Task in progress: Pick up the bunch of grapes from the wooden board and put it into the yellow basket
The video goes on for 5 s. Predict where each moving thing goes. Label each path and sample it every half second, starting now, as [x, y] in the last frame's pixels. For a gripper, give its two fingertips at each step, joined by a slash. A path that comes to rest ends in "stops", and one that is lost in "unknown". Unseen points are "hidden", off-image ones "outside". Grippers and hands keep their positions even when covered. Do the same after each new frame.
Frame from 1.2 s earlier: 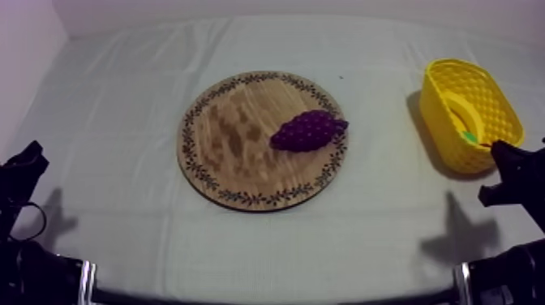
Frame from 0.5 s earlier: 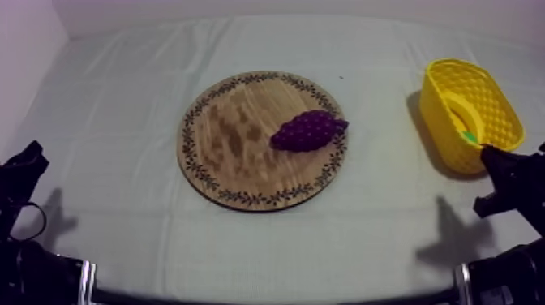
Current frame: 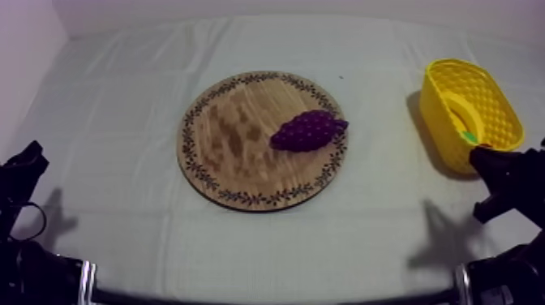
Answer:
robot's right gripper: [479, 156]/[480, 155] [482, 115]/[483, 115] [458, 38]/[458, 38] [384, 23]/[384, 23] [360, 16]/[361, 15] [358, 29]/[358, 28] [355, 52]/[352, 18] [347, 100]/[346, 47] [330, 138]/[329, 90] [309, 143]/[311, 100] [307, 150]/[310, 109]

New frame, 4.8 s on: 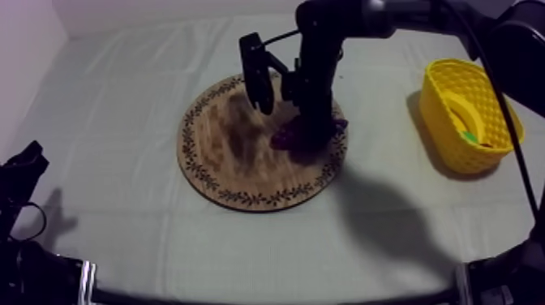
purple bunch of grapes: [308, 131] [307, 109] [306, 86] [328, 55] [365, 18] [450, 27] [496, 68] [486, 98] [465, 124] stops
robot's right gripper: [308, 146]/[311, 103] [306, 144]/[309, 114] [303, 119]/[308, 87] [313, 55]/[320, 18] [356, 32]/outside [446, 35]/[469, 20] [495, 72]/[520, 66] [471, 106]/[497, 101] [466, 102]/[503, 94] [503, 93]/[525, 87] [521, 115]/[525, 114]

